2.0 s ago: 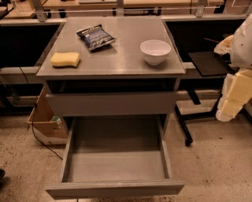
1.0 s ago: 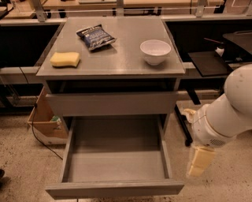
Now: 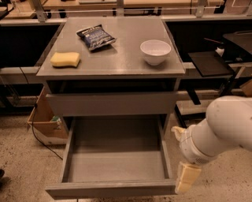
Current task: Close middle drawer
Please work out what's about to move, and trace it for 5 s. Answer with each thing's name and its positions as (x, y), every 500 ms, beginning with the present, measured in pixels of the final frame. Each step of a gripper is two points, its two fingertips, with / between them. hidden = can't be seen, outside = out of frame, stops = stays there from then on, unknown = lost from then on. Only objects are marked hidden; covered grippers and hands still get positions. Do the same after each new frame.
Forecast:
grey wooden drawer: (115, 155) (115, 155) (115, 155) (115, 155) (115, 155) (115, 155) (115, 155) (115, 154) (116, 153) (115, 148) (115, 144)
black rolling laptop table: (224, 85) (224, 85) (224, 85) (224, 85) (224, 85) (223, 84) (218, 80) (215, 77) stops
robot gripper: (172, 129)/(180, 191) (162, 145)/(171, 200) (157, 157)/(166, 200) (157, 161)/(166, 200) (156, 164)/(164, 200) (153, 167)/(160, 200) (149, 167)/(155, 200) (145, 165)/(149, 199) (140, 168)/(140, 191) (138, 167)/(138, 184) (137, 164)/(136, 178)

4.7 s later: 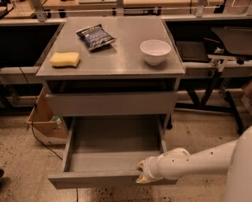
robot gripper: (137, 167)/(137, 181) (136, 163)/(136, 176) (136, 159)/(136, 177) (136, 157)/(136, 181) (136, 154)/(136, 185) (138, 147)/(139, 188) (142, 143)/(143, 189) (145, 153)/(146, 191) (149, 164)/(149, 193) (148, 177)/(148, 186) (147, 180)/(147, 183)

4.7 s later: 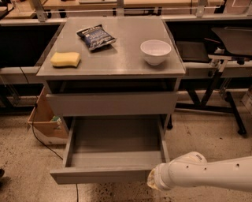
grey wooden drawer: (115, 143) (115, 142) (115, 138) (115, 133) (115, 128) (115, 122) (115, 119) (115, 118) (115, 118) (115, 117) (115, 114)
robot gripper: (148, 181)/(148, 184) (147, 180)/(147, 182) (146, 179)/(146, 181) (145, 172)/(145, 175) (141, 165)/(141, 167) (135, 155)/(135, 157) (133, 150)/(133, 152) (136, 151)/(136, 153) (138, 148)/(138, 151) (138, 145)/(138, 147) (138, 141)/(138, 143)

